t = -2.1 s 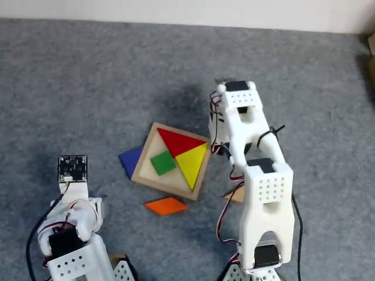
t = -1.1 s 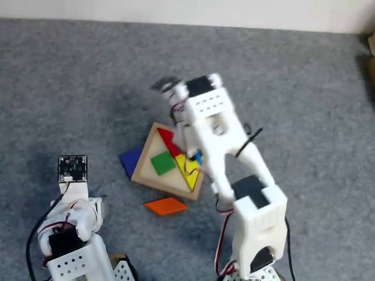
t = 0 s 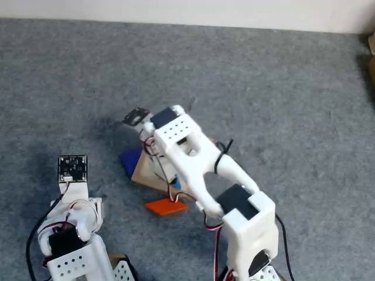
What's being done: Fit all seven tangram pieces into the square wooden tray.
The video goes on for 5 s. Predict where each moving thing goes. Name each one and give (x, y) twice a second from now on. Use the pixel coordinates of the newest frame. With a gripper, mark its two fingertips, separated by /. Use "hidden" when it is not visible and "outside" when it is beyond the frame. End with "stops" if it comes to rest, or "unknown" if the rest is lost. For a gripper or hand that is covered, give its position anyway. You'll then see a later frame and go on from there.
tan triangle: hidden (238, 195) hidden hidden hidden hidden hidden hidden (247, 189) (248, 188) (247, 184)
right gripper: (182, 174)/(169, 183) (205, 160)/(188, 168) (220, 172)/(203, 175) (232, 190)/(215, 187) (242, 204)/(225, 196) (243, 202)/(226, 195) (244, 200)/(227, 194) (248, 197)/(229, 193) (256, 192)/(237, 191) (257, 191)/(240, 188) (254, 186)/(239, 183)

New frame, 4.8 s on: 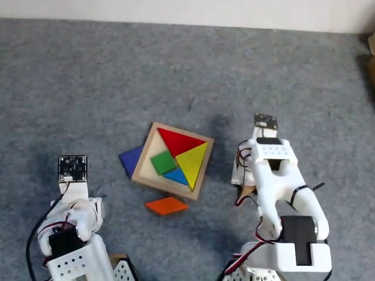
light blue triangle: (176, 177) (176, 177) (176, 177) (176, 177) (176, 177) (176, 177) (178, 177) (179, 177) (182, 184) stops
tan triangle: (250, 188) (243, 178) (202, 145) (163, 138) (160, 140) (158, 149) (160, 146) (161, 149) (166, 155) stops
green square: (163, 163) (163, 163) (163, 163) (163, 163) (163, 163) (163, 163) (163, 163) (164, 165) (171, 172) stops
right gripper: (257, 191)/(241, 188) (250, 180)/(235, 177) (210, 147)/(194, 144) (172, 140)/(156, 136) (168, 143)/(152, 138) (166, 150)/(150, 146) (168, 142)/(151, 139) (168, 152)/(153, 153) (176, 157)/(162, 158) (173, 155)/(159, 156) (171, 155)/(158, 157)

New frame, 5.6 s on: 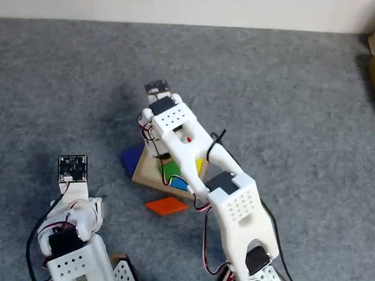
orange parallelogram: (166, 206) (166, 206) (166, 206) (166, 206) (166, 206) (166, 206) (175, 202) stops
left gripper: (81, 206)/(88, 206) (81, 206)/(88, 206) (83, 199)/(90, 200) (100, 193)/(107, 197) (129, 194)/(151, 214) (149, 196)/(163, 224) (158, 187)/(165, 205) (162, 184)/(175, 209) (168, 189)/(183, 220) (172, 194)/(186, 222) (172, 195)/(186, 219)
right gripper: (169, 156)/(156, 157) (177, 158)/(164, 159) (215, 155)/(203, 154) (253, 173)/(240, 170) (259, 182)/(248, 177) (259, 181)/(249, 176) (259, 181)/(249, 176) (261, 181)/(251, 176) (265, 182)/(256, 177) (268, 183)/(259, 177) (268, 183)/(259, 177)

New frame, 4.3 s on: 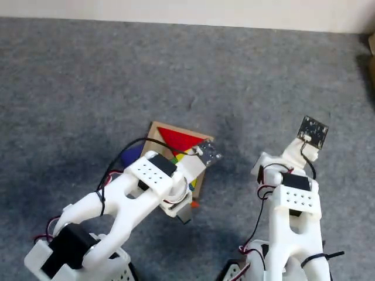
orange parallelogram: (178, 202) (178, 202) (173, 204) (172, 207) hidden hidden (158, 162) (159, 149) (158, 148) stops
left gripper: (171, 194)/(186, 223) (172, 194)/(186, 220) (172, 195)/(185, 217) (169, 199)/(179, 212) (167, 192)/(177, 205) (163, 179)/(174, 192) (151, 158)/(166, 167) (150, 144)/(166, 154) (139, 141)/(160, 150) (129, 137)/(155, 146) (122, 137)/(152, 146)

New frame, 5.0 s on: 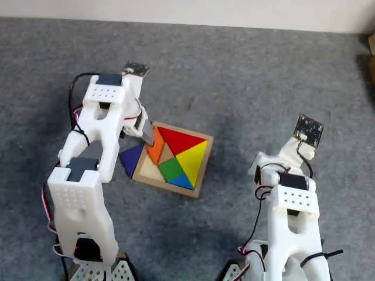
dark purple triangle: (131, 159) (131, 159) (131, 159) (125, 159) (114, 159) (112, 159) (112, 159) (112, 159) (121, 159) (131, 159) (141, 160)
left gripper: (122, 137)/(152, 146) (126, 138)/(153, 147) (119, 141)/(146, 149) (109, 148)/(136, 155) (96, 151)/(122, 156) (93, 156)/(120, 161) (95, 164)/(123, 166) (99, 160)/(126, 164) (108, 158)/(134, 163) (118, 157)/(144, 163) (128, 156)/(153, 162)

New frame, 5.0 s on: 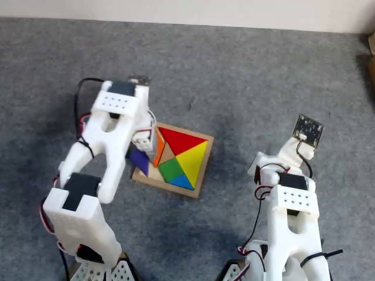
dark purple triangle: (141, 160) (149, 166) (154, 170) stops
left gripper: (128, 156)/(153, 162) (130, 158)/(160, 163) (128, 158)/(161, 162) (123, 156)/(156, 159) (123, 157)/(155, 159) (123, 155)/(155, 157) (126, 143)/(157, 147) (127, 124)/(159, 126) (122, 127)/(154, 133) (124, 146)/(156, 152) (129, 136)/(161, 139)

